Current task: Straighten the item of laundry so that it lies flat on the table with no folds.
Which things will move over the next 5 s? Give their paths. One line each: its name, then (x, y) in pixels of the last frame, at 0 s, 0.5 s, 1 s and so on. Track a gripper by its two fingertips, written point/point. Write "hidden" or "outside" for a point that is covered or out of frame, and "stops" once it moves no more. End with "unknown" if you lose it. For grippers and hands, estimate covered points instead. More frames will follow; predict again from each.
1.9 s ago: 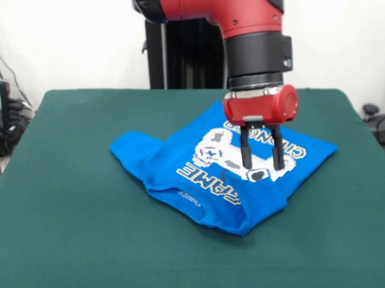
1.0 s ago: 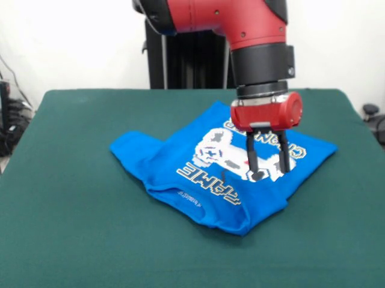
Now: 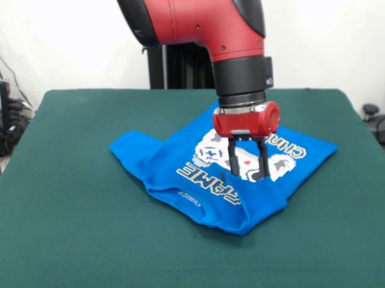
gripper: (261, 177)/(240, 176) (262, 177)/(240, 175) (267, 178)/(245, 177) (267, 179)/(245, 178) (260, 178)/(238, 178) (262, 183)/(242, 183) (264, 185)/(244, 184) (264, 184)/(244, 184) (262, 180)/(241, 181) (270, 178)/(248, 178) (263, 178)/(241, 178)

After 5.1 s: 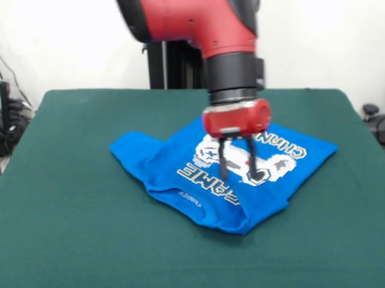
gripper: (257, 178)/(235, 178) (187, 176)/(169, 175) (215, 176)/(195, 176) (244, 178)/(224, 178) (248, 182)/(228, 182) (254, 184)/(234, 184) (253, 184)/(234, 185) (253, 185)/(233, 185) (240, 187)/(240, 187) (234, 189)/(234, 189) (235, 191)/(235, 191)

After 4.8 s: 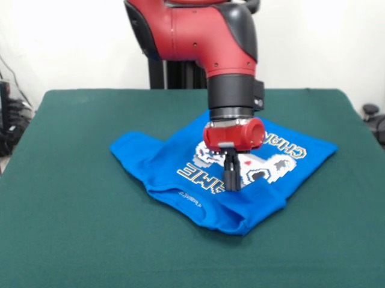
gripper: (232, 190)/(232, 190) (250, 192)/(250, 192) (258, 191)/(258, 191) (253, 193)/(237, 192) (255, 193)/(236, 192) (237, 184)/(218, 183) (219, 176)/(202, 175) (233, 176)/(215, 176) (233, 177)/(215, 176) (235, 183)/(218, 182) (237, 187)/(221, 187)

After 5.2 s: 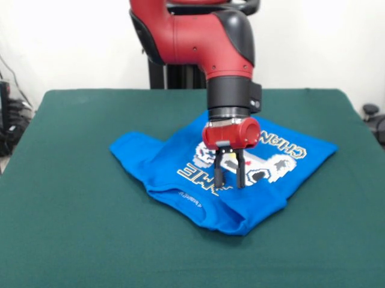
gripper: (237, 188)/(220, 187) (237, 188)/(220, 187) (236, 187)/(220, 187) (238, 189)/(222, 188) (244, 194)/(228, 193) (245, 195)/(228, 194) (239, 196)/(239, 196) (243, 198)/(243, 198) (240, 201)/(240, 201) (241, 202)/(241, 202) (244, 205)/(244, 205)

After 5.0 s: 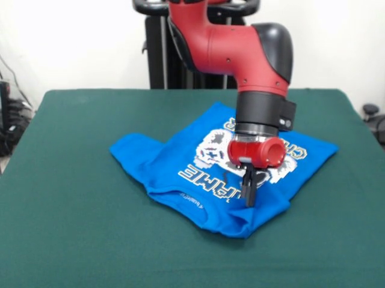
gripper: (244, 206)/(244, 206) (250, 210)/(250, 210) (250, 211)/(250, 211) (251, 212)/(251, 212) (261, 213)/(261, 213) (271, 216)/(271, 216) (271, 218)/(271, 218) (283, 222)/(267, 216) (279, 225)/(263, 218) (290, 227)/(273, 220) (293, 228)/(276, 222)

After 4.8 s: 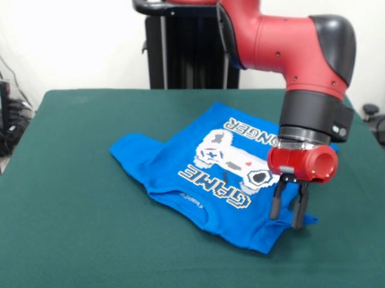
gripper: (291, 228)/(274, 222) (303, 229)/(285, 223) (321, 237)/(302, 231) (319, 243)/(302, 236) (327, 228)/(309, 220) (373, 191)/(349, 186) (354, 169)/(328, 166) (314, 164)/(292, 161) (325, 164)/(303, 160) (311, 167)/(289, 163) (293, 183)/(272, 177)

